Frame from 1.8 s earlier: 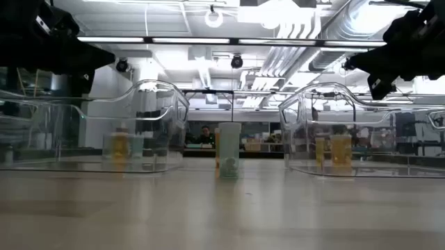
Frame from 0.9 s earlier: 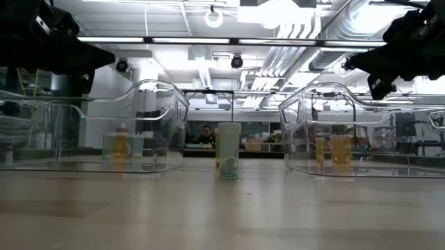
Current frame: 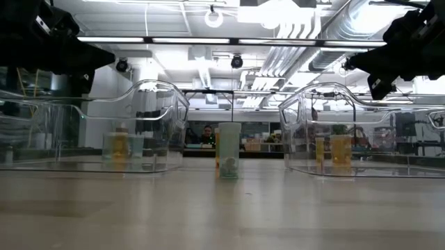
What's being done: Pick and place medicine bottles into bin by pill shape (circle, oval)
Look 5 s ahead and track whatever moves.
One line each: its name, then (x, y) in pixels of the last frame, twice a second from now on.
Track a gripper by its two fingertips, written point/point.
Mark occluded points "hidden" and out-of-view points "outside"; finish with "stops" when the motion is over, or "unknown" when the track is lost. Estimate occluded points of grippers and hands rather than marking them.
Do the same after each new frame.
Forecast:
robot's left gripper: (114, 59)/(114, 59) (114, 59)/(114, 59) (114, 59)/(114, 59) (114, 59)/(114, 59) (114, 59)/(114, 59) (114, 59)/(114, 59) (113, 13)/(113, 13) outside (158, 3)/(158, 3) stops
robot's right gripper: (349, 65)/(349, 65) (349, 65)/(349, 65) (349, 65)/(349, 65) (349, 65)/(349, 65) (351, 18)/(351, 18) (331, 3)/(331, 3) (304, 2)/(304, 2) (297, 8)/(298, 10) (317, 83)/(338, 89) (327, 127)/(351, 125) (326, 138)/(349, 136)

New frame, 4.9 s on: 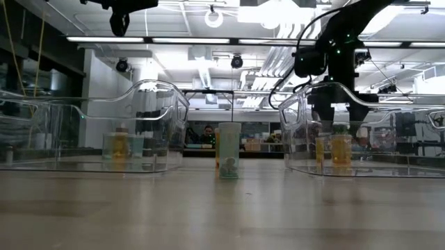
wide orange pill bottle: (341, 149) (341, 149) (341, 149) (334, 136) (328, 123) hidden hidden hidden (381, 81) (403, 131) (403, 137)
robot's left gripper: (158, 3)/(158, 3) (158, 3)/(158, 3) (158, 3)/(158, 3) (158, 3)/(158, 3) (159, 2)/(159, 1) outside outside outside outside stops
robot's right gripper: (328, 137)/(352, 135) (326, 146)/(348, 145) (332, 142)/(349, 142) (333, 142)/(347, 142) (319, 108)/(331, 112) outside/(278, 4) outside outside/(296, 0) (385, 78)/(403, 83) (384, 124)/(407, 125) (389, 131)/(411, 131)

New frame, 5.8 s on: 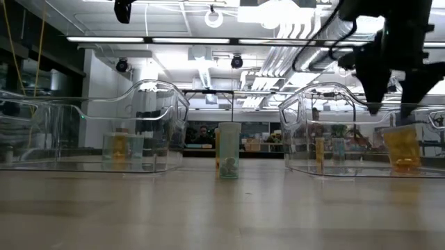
robot's left gripper: outside outside outside outside (152, 30)/(154, 25) (110, 98)/(125, 97) (97, 123)/(117, 123) (95, 135)/(115, 136) (103, 135)/(120, 135) stops
robot's right gripper: (371, 115)/(400, 117) (309, 47)/(325, 60) outside/(264, 9) outside outside (263, 2)/(263, 2) (265, 8)/(265, 8) stops

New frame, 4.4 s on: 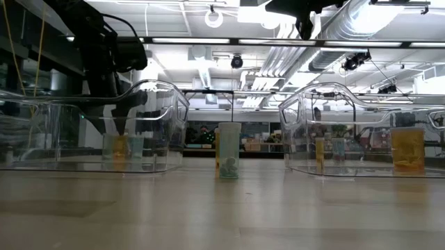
light green pill bottle: (111, 147) (111, 147) (111, 147) (111, 147) (116, 127) (135, 90) (157, 50) (180, 10) (148, 54) (116, 97) (84, 141)
robot's left gripper: (105, 135)/(121, 135) (105, 136)/(119, 136) (104, 136)/(116, 136) (106, 136)/(115, 136) (110, 126)/(117, 125) (159, 27)/(162, 19) outside (172, 10)/outside (110, 66)/(115, 61) (72, 110)/(82, 110) (83, 128)/(95, 129)
robot's right gripper: (265, 10)/(265, 10) (265, 10)/(265, 10) (265, 10)/(265, 10) (265, 10)/(265, 10) (265, 10)/(265, 10) (265, 8)/(265, 8) outside outside (264, 2)/(264, 2) (265, 4)/(265, 4) (264, 9)/(265, 9)

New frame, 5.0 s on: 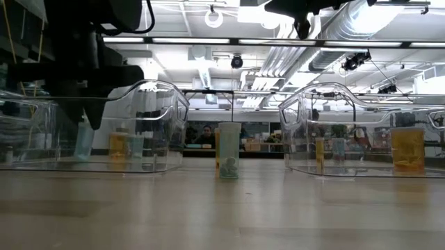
light green pill bottle: (84, 141) (86, 141) (96, 154) (100, 155) stops
robot's left gripper: (83, 128)/(95, 129) (84, 127)/(97, 129) (80, 127)/(101, 129) (99, 92)/(117, 87) outside (187, 4)/outside (187, 3)/outside (187, 3)/outside (187, 3)/outside stops
robot's right gripper: (264, 9)/(265, 9) (265, 10)/(265, 10) (265, 10)/(265, 10) (265, 10)/(265, 10) (265, 10)/(265, 10) (265, 13)/(265, 13) (264, 12)/(264, 12) (264, 12)/(264, 12) (289, 58)/(297, 64) (328, 116)/(347, 119) (328, 138)/(345, 140)

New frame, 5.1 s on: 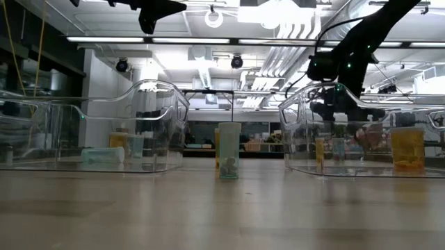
teal bottle with reddish pills: (339, 149) (339, 149) (339, 147) (306, 92) (266, 28) (252, 2) (299, 23) (363, 74) (383, 128) (380, 145) (379, 147)
robot's left gripper: (187, 7)/outside (187, 7)/outside (187, 7)/outside (187, 8)/outside (187, 3)/outside outside outside outside (186, 0)/outside stops
robot's right gripper: (328, 141)/(344, 142) (328, 144)/(340, 145) (332, 144)/(339, 145) (309, 90)/(314, 94) (265, 7)/(265, 16) outside/(261, 0) outside/(276, 5) (370, 71)/(378, 75) (367, 130)/(377, 130) (364, 138)/(376, 138) (360, 137)/(381, 137)

